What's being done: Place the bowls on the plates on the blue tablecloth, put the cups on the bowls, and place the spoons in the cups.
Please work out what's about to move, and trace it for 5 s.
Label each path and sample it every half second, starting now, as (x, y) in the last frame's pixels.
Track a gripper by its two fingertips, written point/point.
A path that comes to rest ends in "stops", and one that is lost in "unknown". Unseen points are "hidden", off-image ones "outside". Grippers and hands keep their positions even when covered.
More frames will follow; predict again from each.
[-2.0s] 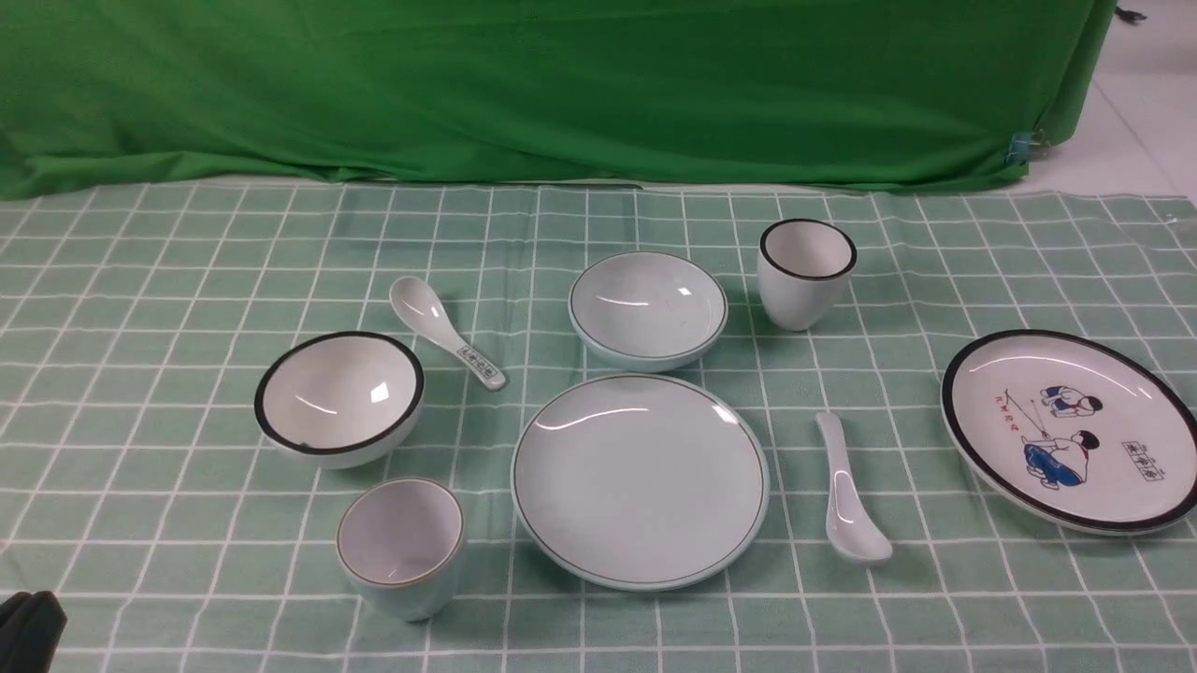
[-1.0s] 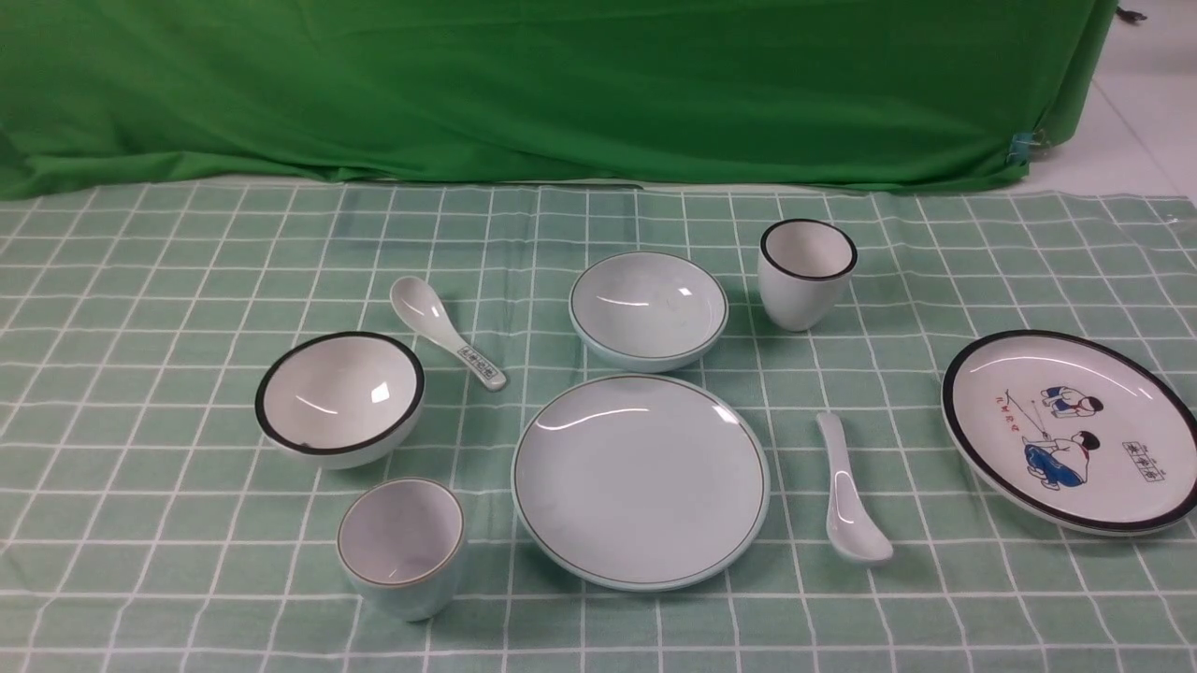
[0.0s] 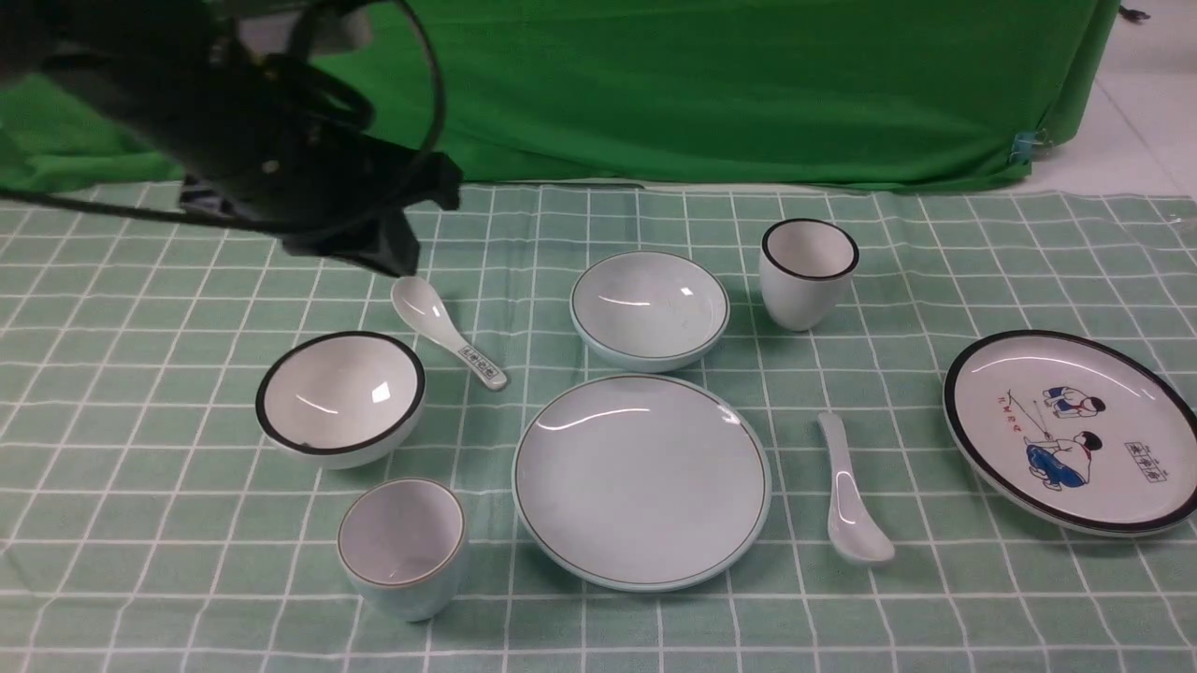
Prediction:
pale blue bowl: (647, 310) (648, 311) (650, 312) (651, 314) (652, 380) (653, 445) (638, 458) stops
pale blue cup: (402, 548) (402, 548) (402, 548) (402, 548) (402, 548) (402, 548) (402, 548) (403, 549) (404, 549) (504, 479) (628, 391)
robot's left gripper: (391, 258)/(391, 258) (539, 245)/(561, 248) (577, 318)/(617, 320) (580, 243)/(584, 243) (588, 334)/(593, 334) (584, 428)/(589, 429) (532, 411)/(580, 421) (310, 422)/(314, 423) (298, 528)/(377, 534) (359, 427)/(363, 427) (573, 362)/(576, 362)
robot's right gripper: outside (1178, 586)/(1182, 584) (1169, 575)/(1173, 573) (1169, 574)/(1173, 572) (1165, 572)/(1171, 568) (1154, 559)/(1162, 554) (1151, 558)/(1163, 552) (1150, 558)/(1163, 551) (1135, 537)/(1147, 529) stops

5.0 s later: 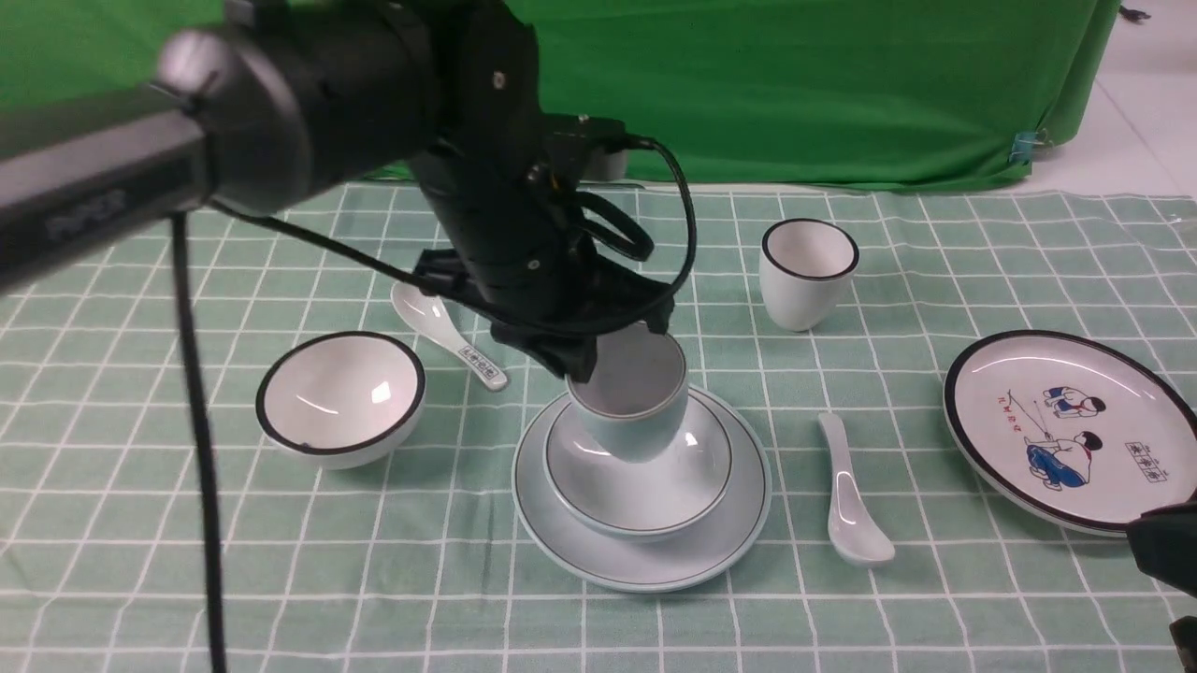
pale blue cup: (628, 391) (634, 412) (640, 434) stops
plain white ceramic spoon: (849, 497) (849, 497) (849, 497) (849, 497) (838, 499) (851, 498) (823, 375) (765, 356) (701, 372) (638, 387) (634, 384)
robot's left gripper: (573, 362)/(576, 362) (585, 402)/(589, 403) (532, 331)/(574, 345) (383, 216)/(385, 216) (262, 476)/(264, 477) (260, 492)/(261, 493) (258, 480)/(260, 481) (246, 447)/(247, 448) stops
robot's right gripper: (1134, 535)/(1146, 528) (1133, 536)/(1148, 527) (1123, 379)/(1138, 373) (912, 364)/(957, 353) (821, 432)/(874, 419) (795, 445)/(843, 432) (797, 328)/(819, 322) (651, 212)/(676, 203) (610, 253)/(633, 243) (604, 295)/(635, 282) (715, 355)/(742, 337)

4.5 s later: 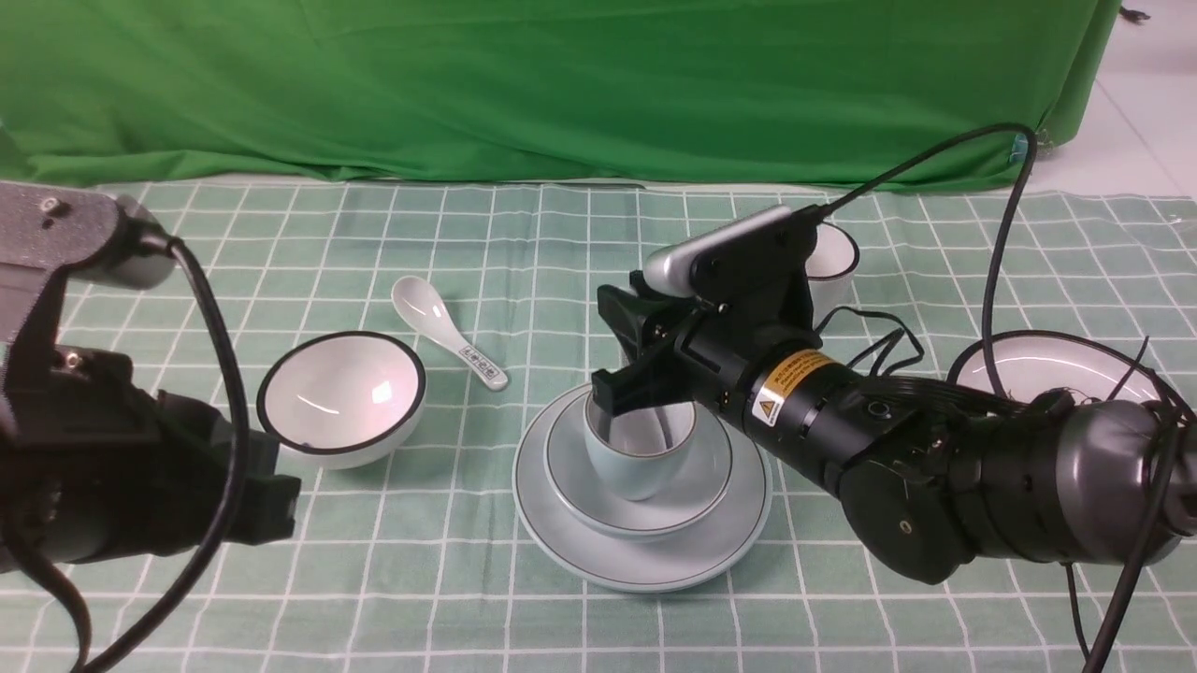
robot's left gripper: (246, 447)/(247, 447) (245, 445)/(247, 446) (246, 433)/(248, 434) (221, 511)/(223, 512) (163, 507)/(165, 508) (158, 456)/(160, 457) (6, 573)/(8, 573) (32, 606)/(35, 606) stops
robot's right gripper: (604, 295)/(635, 282) (715, 355)/(742, 337) outside outside outside outside outside outside outside outside outside

